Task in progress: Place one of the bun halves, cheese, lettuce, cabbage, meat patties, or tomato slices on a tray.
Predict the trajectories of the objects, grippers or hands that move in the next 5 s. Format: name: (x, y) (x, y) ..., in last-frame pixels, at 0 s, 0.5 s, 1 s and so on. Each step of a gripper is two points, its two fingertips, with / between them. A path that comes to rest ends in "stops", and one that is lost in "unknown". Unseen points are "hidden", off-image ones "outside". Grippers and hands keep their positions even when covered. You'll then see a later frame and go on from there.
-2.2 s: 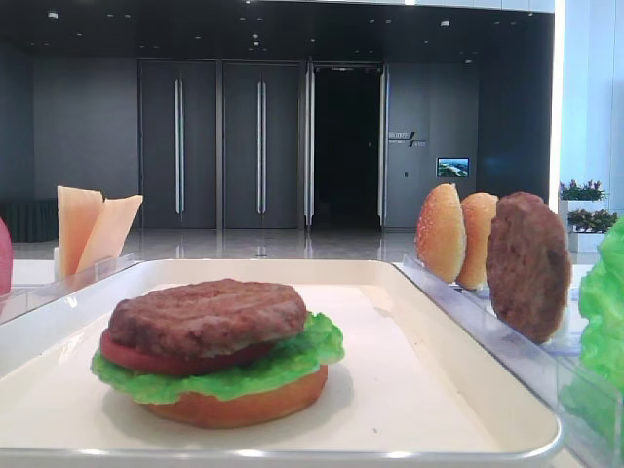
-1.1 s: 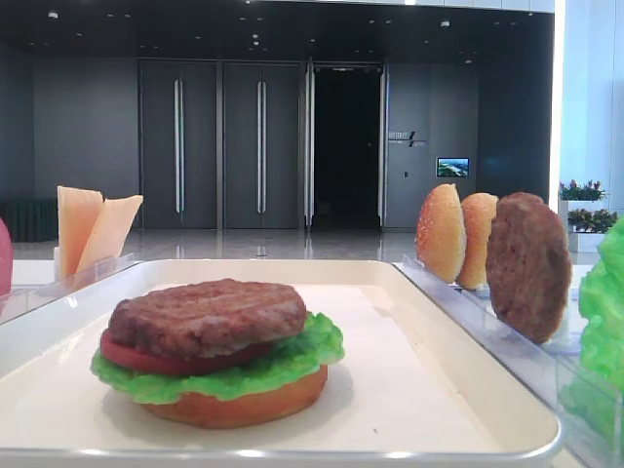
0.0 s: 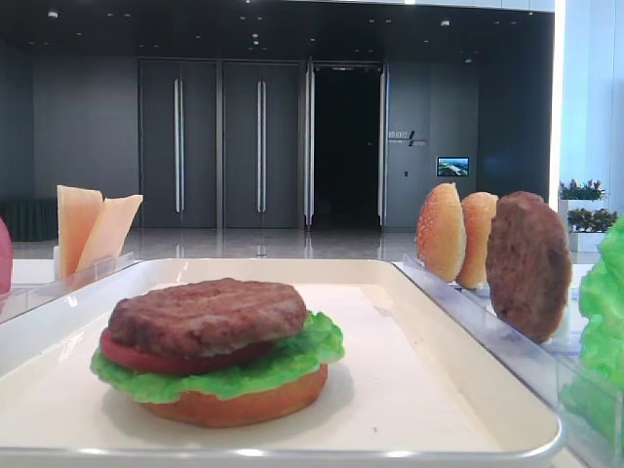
orange cheese slice: (107, 237) (107, 237) (107, 237) (107, 237) (107, 237) (107, 237) (107, 237) (107, 237) (106, 237) (101, 235) (97, 206)
robot's left gripper: outside outside outside (89, 121)/(130, 122) (84, 144)/(126, 146) (98, 175)/(139, 177) (103, 196)/(145, 198) (100, 218)/(141, 222) (97, 222)/(138, 228) (97, 225)/(109, 227) (94, 215)/(97, 216)

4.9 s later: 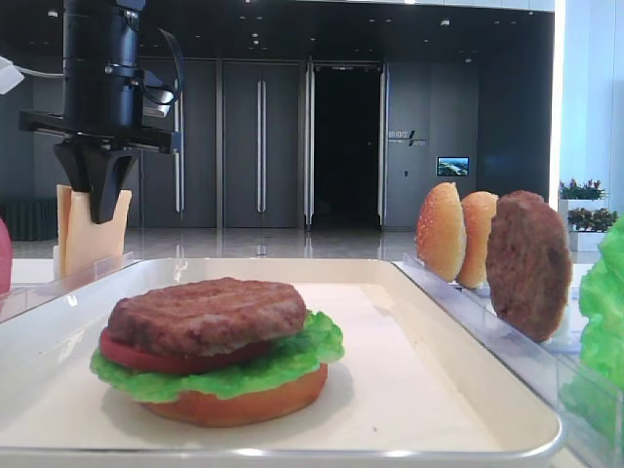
orange cheese slice: (97, 233) (98, 122) (88, 70) hidden hidden hidden (97, 52) (227, 42) (253, 39) (197, 43) (166, 48)
robot's left gripper: (95, 226)/(98, 227) (94, 113)/(97, 113) (82, 59)/(85, 59) (55, 7)/(59, 7) outside outside (106, 26)/(112, 24) (213, 25)/(219, 22) outside (153, 15)/(156, 8) (122, 12)/(124, 4)

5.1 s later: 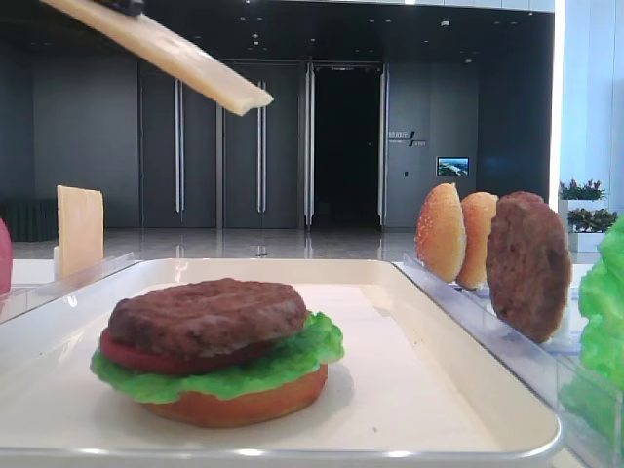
orange cheese slice: (159, 49) (190, 111) (200, 174) (207, 221) (215, 231) (217, 232) (208, 250) (195, 273) (191, 276) (189, 278) (190, 286)
robot's left gripper: (132, 37)/(134, 29) (177, 100)/(178, 93) (182, 158)/(184, 151) (190, 211)/(192, 205) (200, 215)/(202, 209) (202, 211)/(204, 205) (191, 234)/(202, 208) (169, 275)/(206, 192) (165, 272)/(209, 186) (139, 273)/(193, 200) (86, 231)/(147, 173)

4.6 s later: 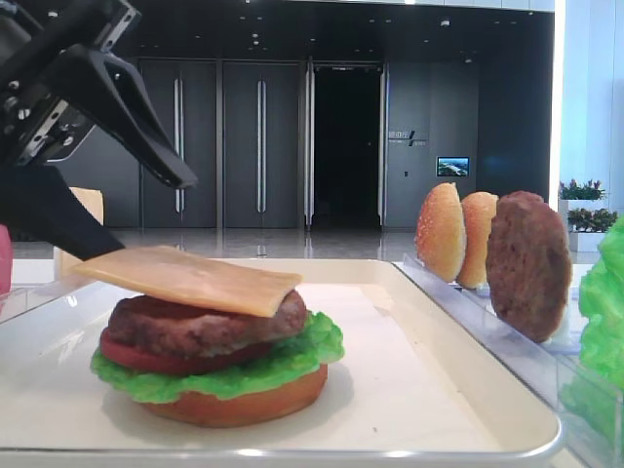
orange cheese slice: (188, 279) (190, 289) stops
robot's left gripper: (130, 270)/(186, 201) (75, 194)/(134, 141) outside outside outside stops

